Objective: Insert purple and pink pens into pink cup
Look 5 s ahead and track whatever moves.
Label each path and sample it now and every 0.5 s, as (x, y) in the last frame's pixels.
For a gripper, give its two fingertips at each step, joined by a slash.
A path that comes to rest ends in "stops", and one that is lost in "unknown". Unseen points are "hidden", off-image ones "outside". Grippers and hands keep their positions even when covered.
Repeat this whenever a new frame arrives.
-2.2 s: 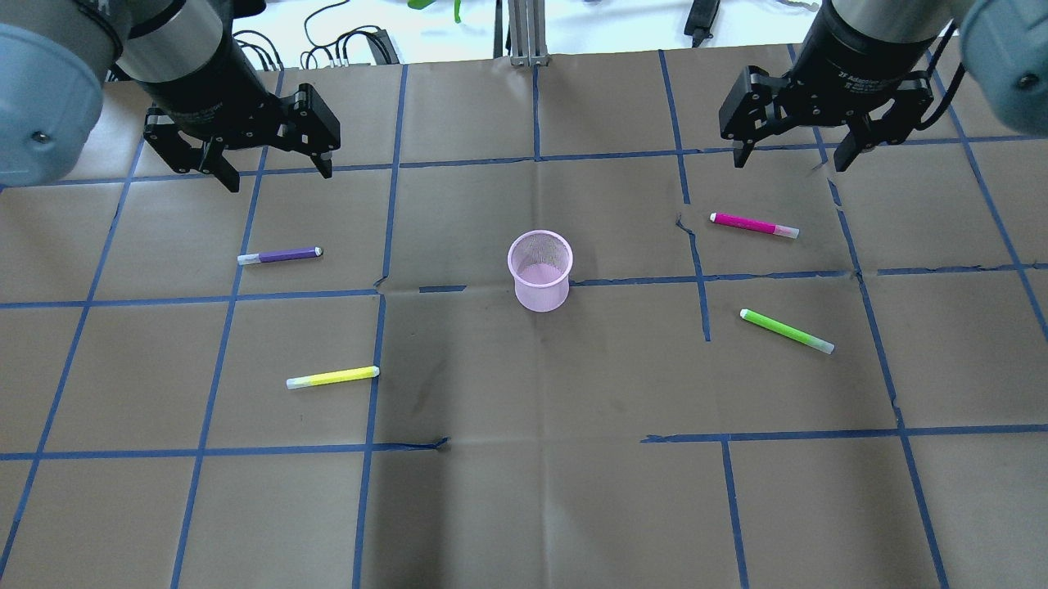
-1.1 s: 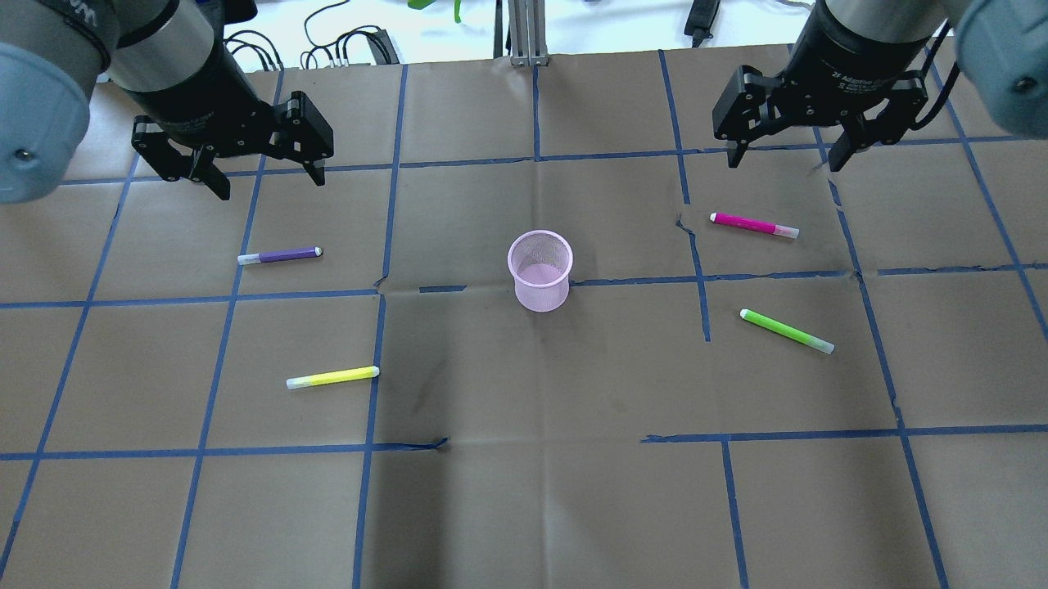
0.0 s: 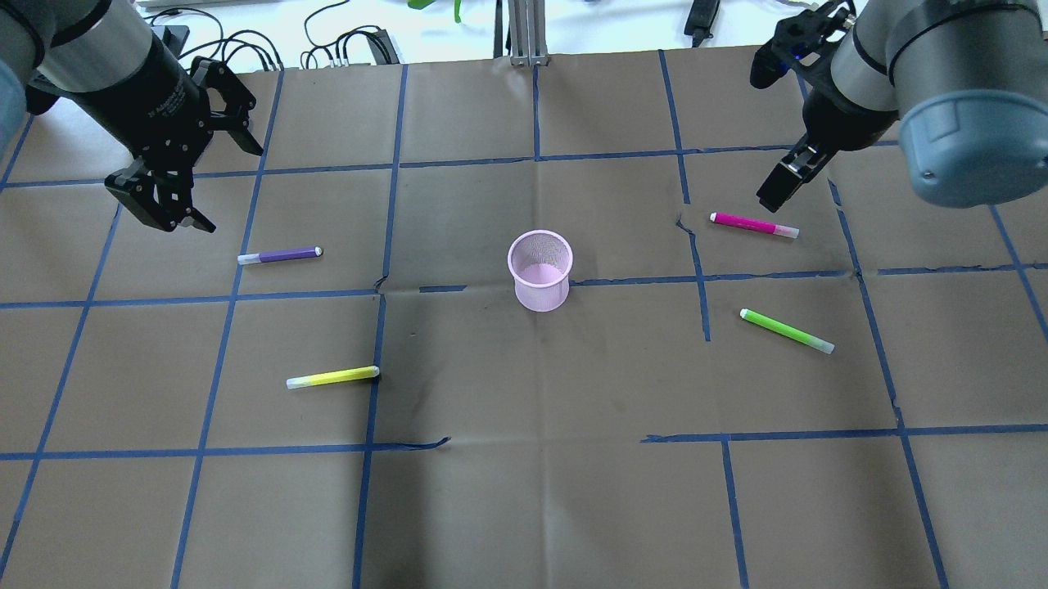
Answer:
robot's left gripper: (211, 226)/(254, 157) (199, 224)/(211, 154) (161, 206)/(163, 145) (183, 199)/(182, 146) (230, 219)/(231, 171) (268, 246)/(267, 202) (287, 264)/(285, 221) (283, 276)/(281, 231) (276, 273)/(276, 228) (280, 282)/(282, 237) (279, 280)/(281, 235)
robot's right gripper: (769, 203)/(818, 157) (755, 214)/(778, 164) (753, 237)/(763, 189) (743, 243)/(751, 196) (733, 240)/(740, 198) (728, 235)/(734, 196) (721, 234)/(726, 199) (722, 232)/(727, 203) (724, 225)/(726, 211) (724, 227)/(726, 214) (725, 214)/(727, 205)

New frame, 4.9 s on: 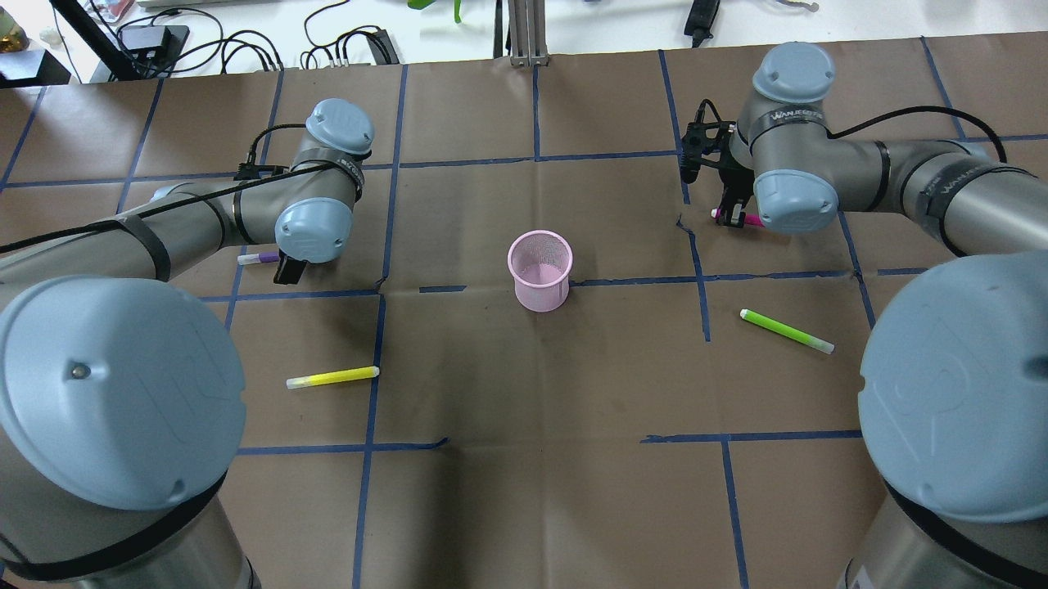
pink pen: (755, 221) (752, 195) (685, 150) (625, 129) (559, 144) (519, 192) (518, 217) (520, 225) (525, 240) (529, 255) (536, 257)
purple pen: (280, 255) (280, 255) (280, 255) (280, 256) (279, 256) (274, 250) (252, 230) (233, 207) (233, 187) (234, 167) (260, 163)
robot's left gripper: (279, 281)/(281, 236) (278, 279)/(281, 234) (278, 278)/(281, 239) (279, 275)/(281, 249) (284, 266)/(285, 256) (278, 256)/(279, 248) (255, 236)/(256, 227) (229, 206)/(231, 195) (218, 183)/(221, 171) (232, 171)/(236, 159) (261, 171)/(264, 159)
robot's right gripper: (725, 219)/(727, 210) (709, 172)/(711, 162) (656, 133)/(659, 121) (581, 104)/(585, 92) (513, 138)/(517, 126) (493, 177)/(497, 166) (496, 203)/(501, 191) (497, 213)/(501, 202) (497, 226)/(501, 215) (501, 235)/(506, 222) (506, 243)/(521, 209)

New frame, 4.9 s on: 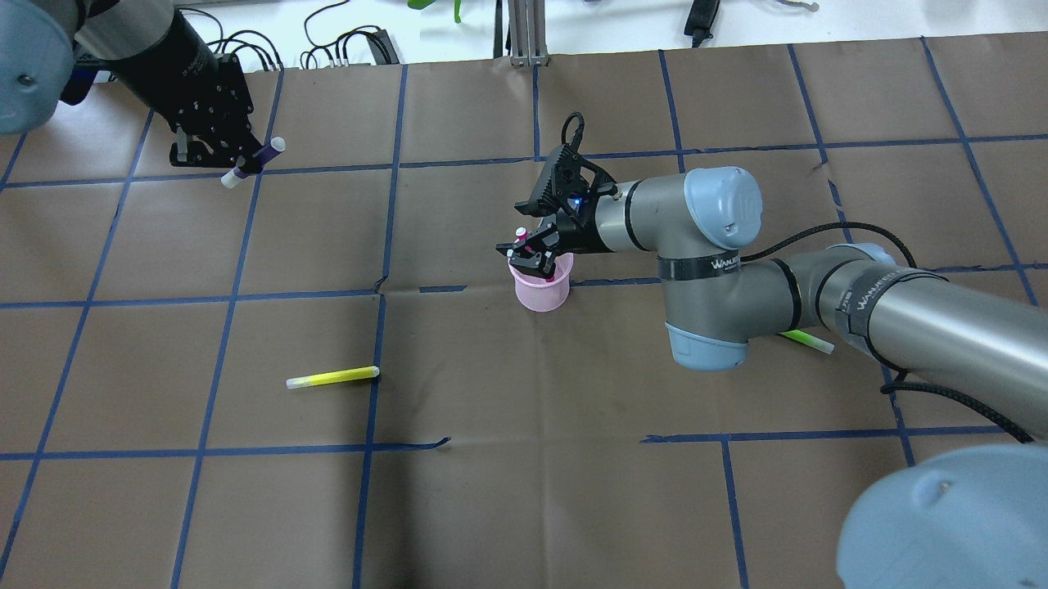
purple pen: (254, 162) (283, 168) (297, 170) (311, 170) (380, 163) (484, 149) (530, 160) (538, 193) (547, 227) (551, 254) (553, 263)
robot's left gripper: (253, 171)/(257, 159) (290, 175)/(294, 163) (299, 178)/(301, 167) (310, 178)/(311, 167) (373, 173)/(373, 162) (490, 157)/(489, 146) (551, 174)/(549, 163) (557, 207)/(555, 196) (555, 240)/(553, 229) (550, 259)/(549, 249) (541, 269)/(533, 219)
robot's right gripper: (505, 240)/(517, 215) (516, 230)/(541, 184) (574, 215)/(609, 168) (713, 203)/(776, 173) (784, 171)/(875, 165) (737, 167)/(828, 169) (743, 171)/(834, 172) (753, 174)/(845, 174) (751, 174)/(845, 176) stops

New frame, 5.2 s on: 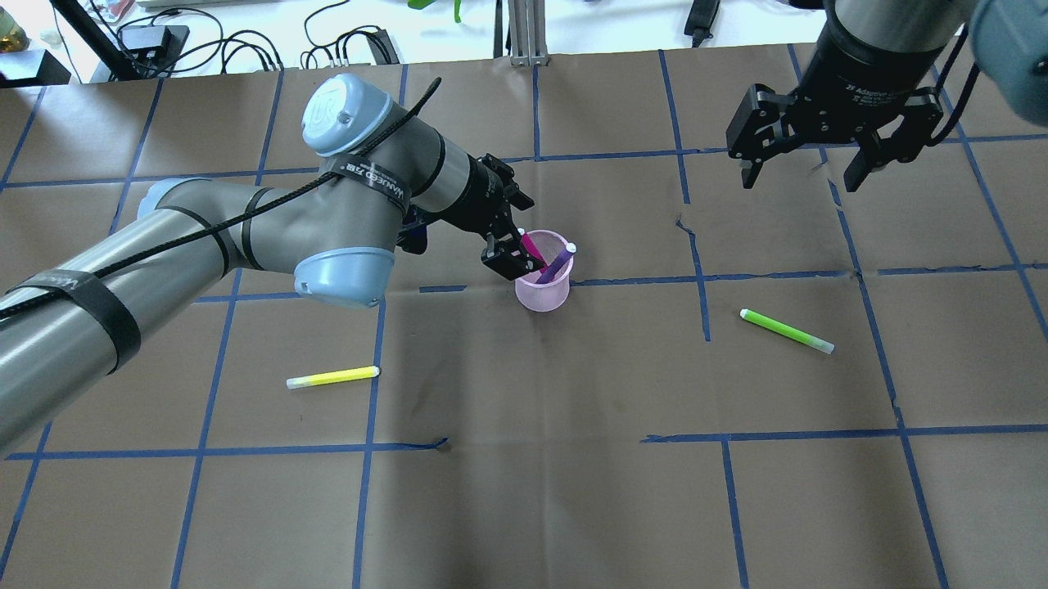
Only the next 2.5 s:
robot's left gripper: (533, 261)/(523, 204) (462, 239)/(467, 174) (380, 222)/(415, 161) (326, 208)/(393, 175) (276, 222)/(356, 213) (243, 221)/(327, 213)

